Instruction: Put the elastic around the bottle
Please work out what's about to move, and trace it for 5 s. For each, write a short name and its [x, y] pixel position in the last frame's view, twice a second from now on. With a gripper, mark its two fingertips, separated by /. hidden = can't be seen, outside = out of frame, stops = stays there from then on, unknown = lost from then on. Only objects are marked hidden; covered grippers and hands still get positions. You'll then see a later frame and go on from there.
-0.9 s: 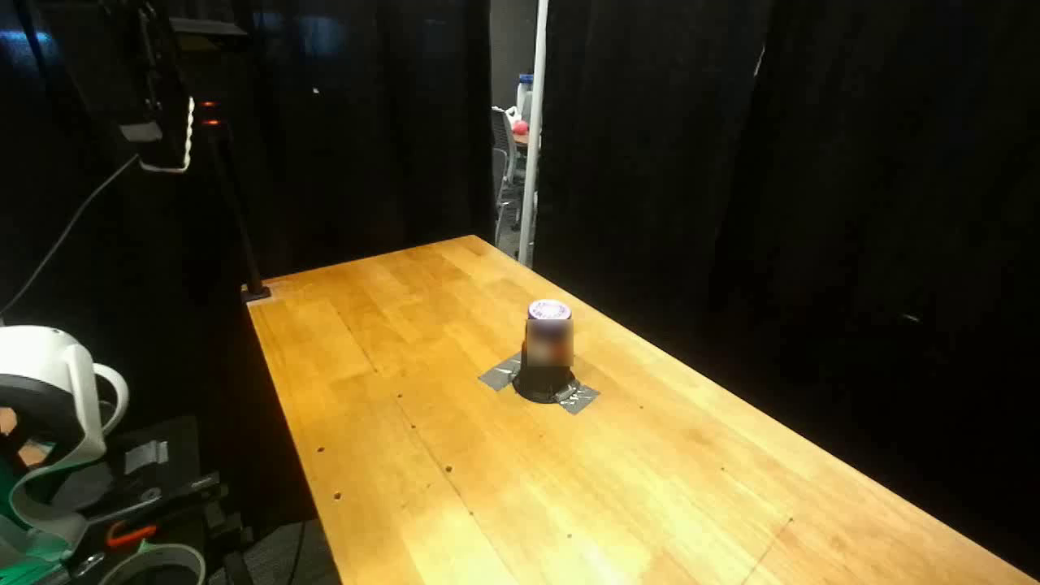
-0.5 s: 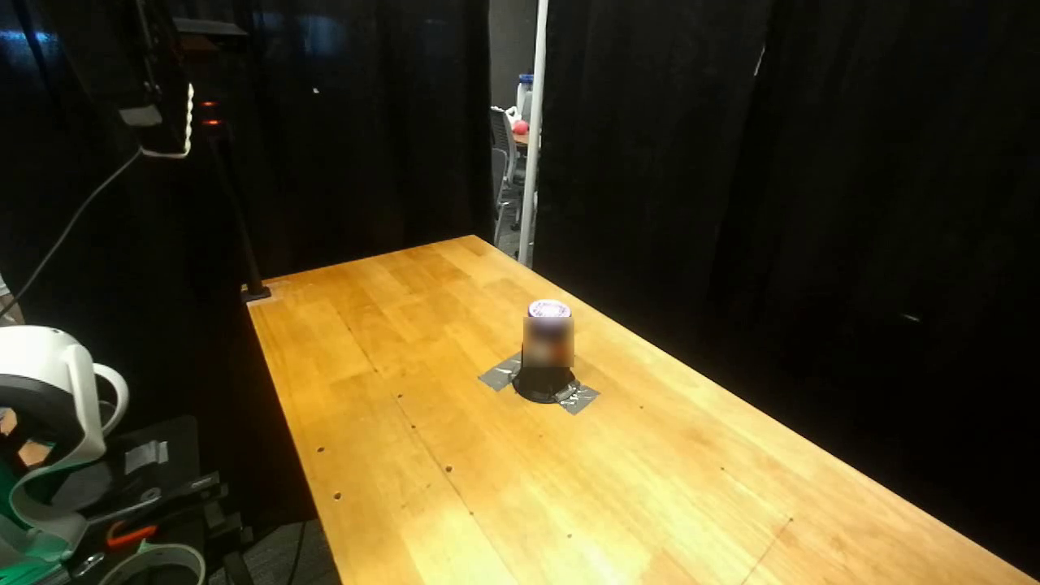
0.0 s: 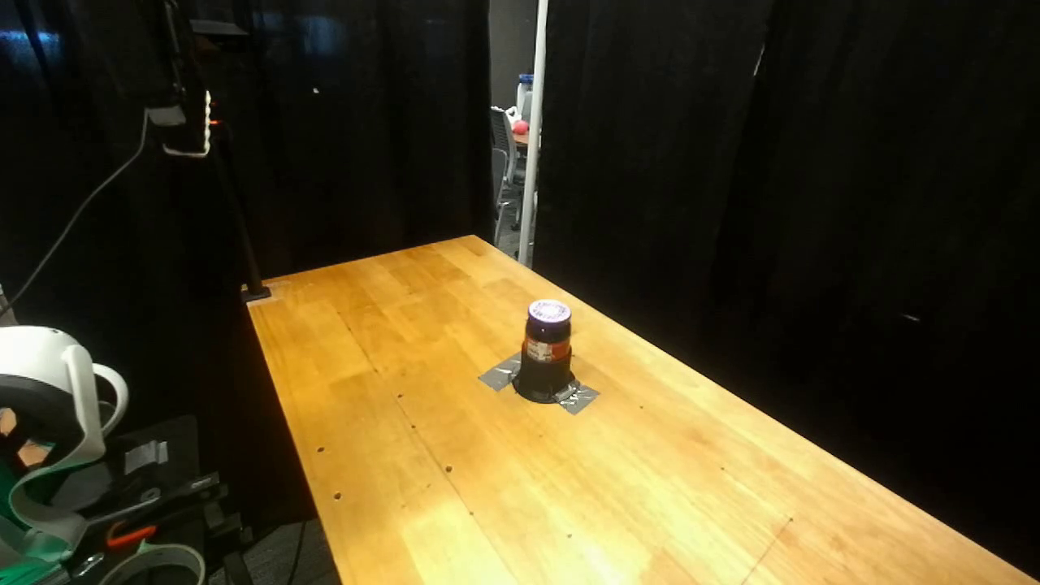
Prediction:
thin elastic band: [192, 141] [303, 149] [452, 174] [529, 225] [555, 271] [562, 311] [562, 328] [552, 331] [533, 330] [527, 334] [524, 334]
gripper: [196, 154]/[208, 122] [309, 156]/[306, 143] [471, 178]/[453, 171] [554, 239]/[533, 227] [571, 280]/[553, 263] [574, 317]/[556, 295] [574, 331]/[555, 308] [563, 338]/[545, 314] [538, 335]/[520, 309] [529, 345]/[513, 315] [519, 338]/[511, 322]

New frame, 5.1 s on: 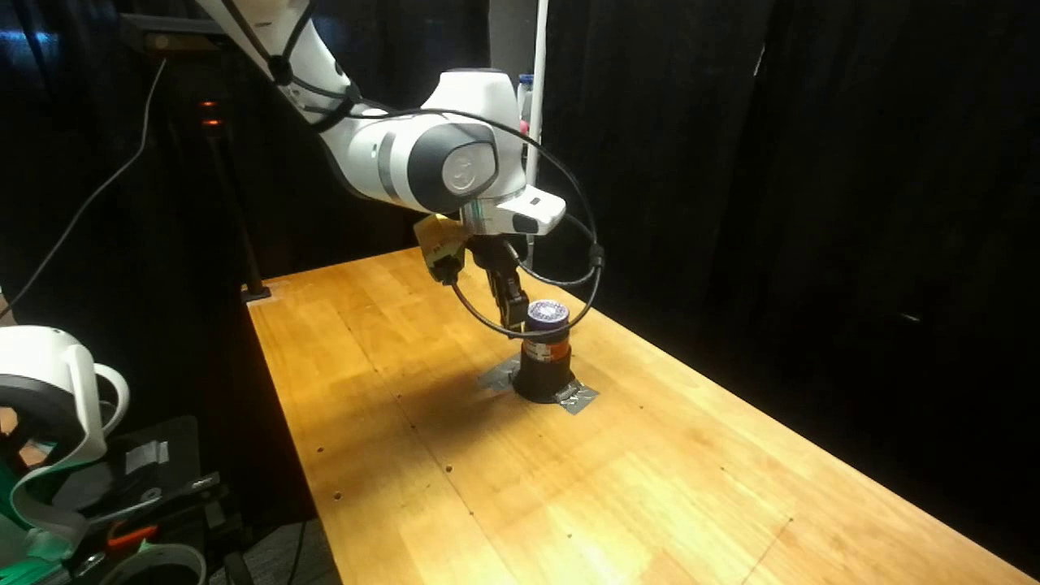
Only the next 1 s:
gripper: [514, 335]/[508, 324] [513, 310]/[513, 310] [515, 312]/[515, 312]

